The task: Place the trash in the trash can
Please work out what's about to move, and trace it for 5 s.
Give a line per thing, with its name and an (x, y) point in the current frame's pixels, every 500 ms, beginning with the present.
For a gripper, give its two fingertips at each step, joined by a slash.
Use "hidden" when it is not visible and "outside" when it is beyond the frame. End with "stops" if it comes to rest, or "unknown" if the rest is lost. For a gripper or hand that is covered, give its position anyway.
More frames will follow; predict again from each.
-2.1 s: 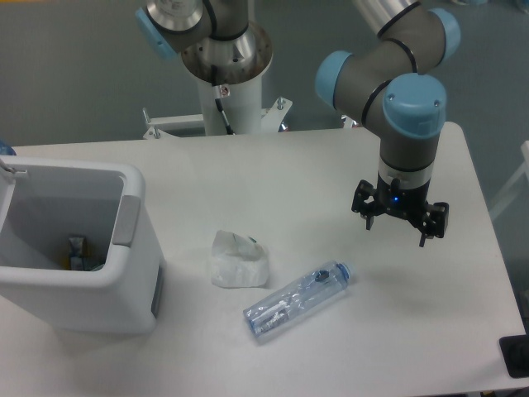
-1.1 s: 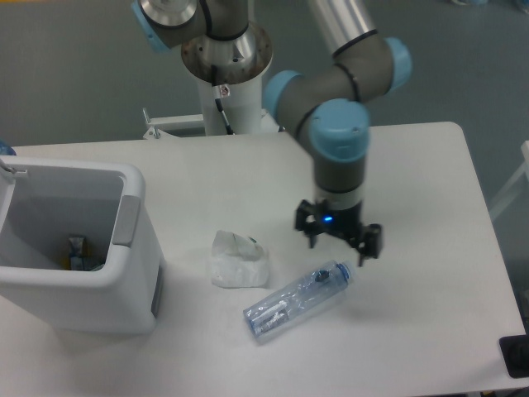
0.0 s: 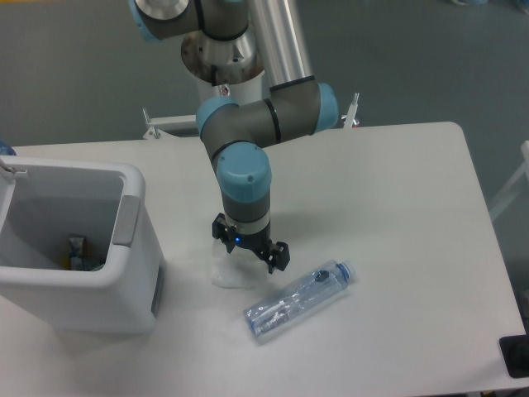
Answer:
crumpled white paper: (240, 261) (241, 260) (249, 259) (245, 252) (193, 245) (142, 238) (81, 222) (66, 226) (97, 258) stops
black two-finger gripper: (229, 253)/(271, 273) (245, 254)/(281, 273) (264, 264)/(275, 270) (265, 266)/(271, 270) (223, 266)/(229, 271) (181, 267)/(188, 272) (122, 256)/(128, 259) (75, 234)/(98, 248) (80, 228)/(132, 259) (178, 258)/(240, 287) (239, 304)/(294, 330)

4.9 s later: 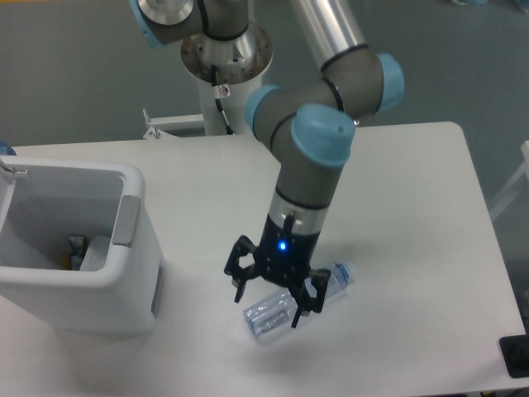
clear plastic bottle: (298, 301) (298, 301) (298, 301) (298, 301) (299, 297) (306, 312) (292, 313) (263, 302) (131, 247) (45, 213) (51, 236)
black two-finger gripper: (236, 302)/(293, 328) (238, 307)/(285, 335) (237, 311)/(275, 342) (232, 313)/(268, 345) (238, 323)/(261, 342) (243, 346)/(272, 365) (233, 347)/(271, 368) (210, 331)/(261, 354) (74, 255)/(98, 287) (0, 211)/(0, 238) (0, 218)/(4, 252)

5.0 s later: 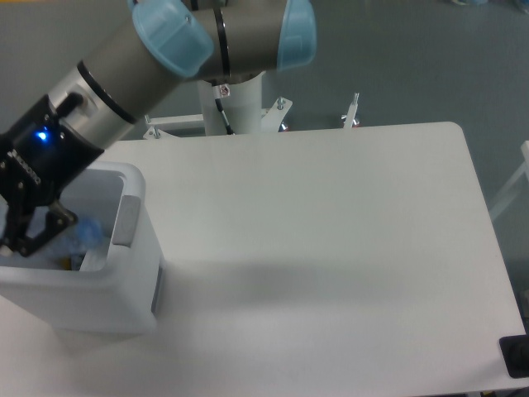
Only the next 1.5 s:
clear plastic bottle: (51, 236) (103, 232) (109, 226) (110, 225)
black two-finger gripper: (0, 218)/(4, 252) (30, 212)/(62, 282) (183, 249)/(252, 303) (279, 282)/(345, 306)

